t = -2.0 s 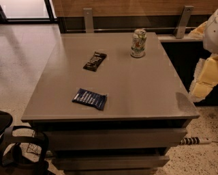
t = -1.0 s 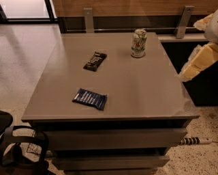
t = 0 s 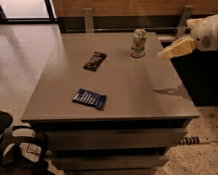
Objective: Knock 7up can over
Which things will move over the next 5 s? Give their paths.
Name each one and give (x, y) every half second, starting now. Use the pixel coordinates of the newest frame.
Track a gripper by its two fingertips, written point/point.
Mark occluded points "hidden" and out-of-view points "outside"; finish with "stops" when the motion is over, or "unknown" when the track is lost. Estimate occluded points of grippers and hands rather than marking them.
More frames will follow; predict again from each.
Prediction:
robot gripper: (159, 56)/(187, 22) (151, 52)/(179, 21) (149, 51)/(177, 21) (147, 50)/(173, 22) (145, 50)/(170, 26) (142, 50)/(166, 28) (139, 49)/(162, 30) (136, 48)/(159, 30) (133, 49)/(155, 31) (132, 49)/(150, 34) (133, 44)/(141, 37)

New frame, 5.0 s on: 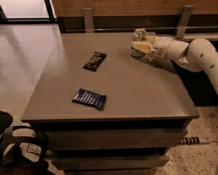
7up can: (139, 43) (138, 43) (138, 42) (140, 40) (144, 36) (147, 36) (149, 37) (147, 40) (144, 45) (141, 50) (138, 53)
robot gripper: (133, 44)/(141, 37) (131, 45)/(140, 37) (132, 44)/(140, 36) (134, 41)/(141, 34) (138, 39)/(145, 30) (141, 39)/(146, 31) (142, 41)/(147, 32) (140, 45)/(145, 36) (137, 50)/(142, 40) (134, 54)/(139, 45) (132, 59)/(137, 49)

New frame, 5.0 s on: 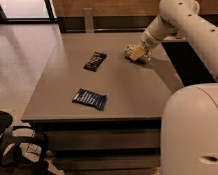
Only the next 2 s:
robot gripper: (132, 59)/(137, 49) (132, 59)/(137, 49) (132, 59)/(137, 49) (131, 60)/(137, 48) (128, 64)/(139, 45)

